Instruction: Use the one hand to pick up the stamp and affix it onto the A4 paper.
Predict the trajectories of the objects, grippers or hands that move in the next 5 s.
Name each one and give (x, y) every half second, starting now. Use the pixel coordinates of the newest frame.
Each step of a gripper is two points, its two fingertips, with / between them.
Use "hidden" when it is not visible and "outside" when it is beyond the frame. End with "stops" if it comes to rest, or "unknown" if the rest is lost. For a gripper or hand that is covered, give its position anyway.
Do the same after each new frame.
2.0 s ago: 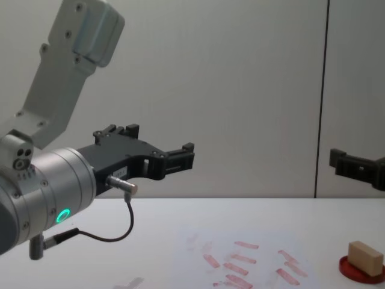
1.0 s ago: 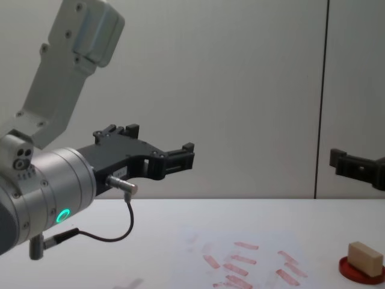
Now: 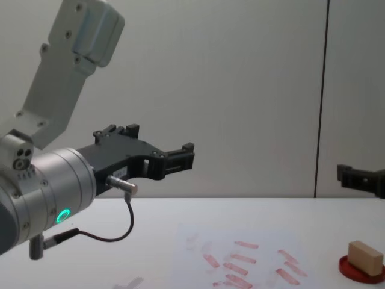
wooden block stamp: (366, 258) (366, 258) (366, 258) (366, 258) (366, 258) (366, 258) (366, 258) (369, 258) (371, 255) (370, 245) (369, 240)
robot's right gripper: (337, 170)/outside (343, 191)/outside (345, 208)/outside (346, 226)/outside (343, 242)/outside (340, 251)/outside (344, 253)/(381, 250) (355, 253)/(370, 252) (357, 252)/(368, 252) (356, 238)/(367, 236) (355, 234)/(366, 232)

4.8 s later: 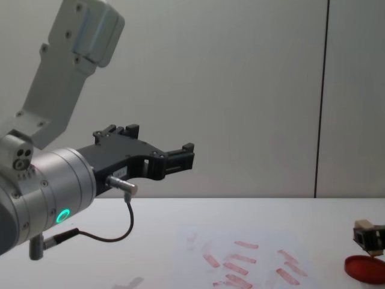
wooden block stamp: (369, 238) (369, 244) (371, 251) (374, 257) (375, 259) (374, 256) (365, 231) (343, 214) (317, 211) (302, 210) (295, 212)
robot's right gripper: (356, 233)/(367, 231) (355, 239)/(365, 237) (358, 246)/(369, 244) (361, 253)/(372, 251) (362, 255)/(373, 253) (362, 253)/(373, 251) (354, 228)/(365, 226) (332, 209)/(342, 208) (305, 208)/(315, 207) (289, 206)/(297, 204) (284, 211)/(293, 209)

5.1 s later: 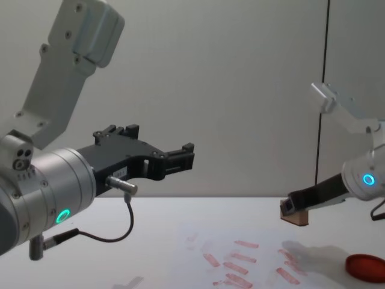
wooden block stamp: (294, 212) (289, 213) (286, 215) (287, 221) (287, 227) (288, 230) (289, 233) (291, 236) (291, 240) (291, 245) (290, 249)
white paper with red marks: (244, 265) (244, 265) (244, 265) (244, 265) (244, 265) (244, 265) (244, 265) (244, 265) (244, 266) (242, 269) (240, 272)
robot's right gripper: (283, 210)/(292, 208) (276, 209)/(284, 207) (275, 213)/(283, 211) (276, 219)/(284, 217) (275, 226)/(283, 224) (276, 229)/(284, 226) (278, 232)/(286, 230) (279, 236)/(287, 233) (280, 240)/(288, 238) (280, 248)/(288, 246) (279, 257)/(287, 254)

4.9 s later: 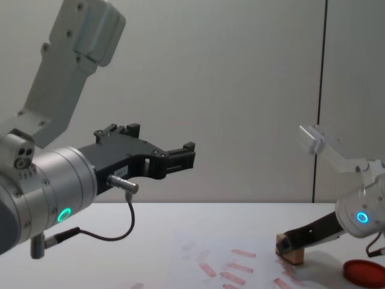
wooden block stamp: (290, 249) (289, 248) (283, 215) (277, 182) (304, 175) (333, 191) (351, 213) (368, 232) (379, 245) (381, 249) (380, 249)
white paper with red marks: (241, 273) (239, 272) (236, 270) stops
robot's right gripper: (279, 256)/(287, 253) (277, 254)/(285, 252) (268, 227)/(276, 225) (266, 179)/(275, 178) (294, 173)/(302, 172) (321, 190)/(330, 188) (339, 211)/(348, 209) (356, 232)/(365, 230) (369, 244)/(378, 242) (370, 249)/(379, 246) (368, 249)/(377, 246)

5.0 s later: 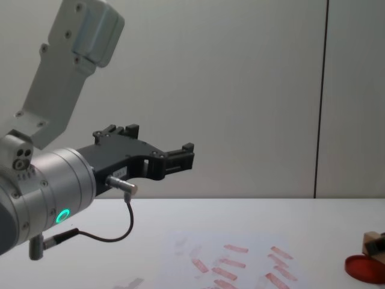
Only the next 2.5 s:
robot's right gripper: (368, 249)/(377, 246) (362, 250)/(379, 245) (352, 252)/outside (331, 231)/(367, 219) (306, 192)/(338, 181) (298, 170)/(329, 160)

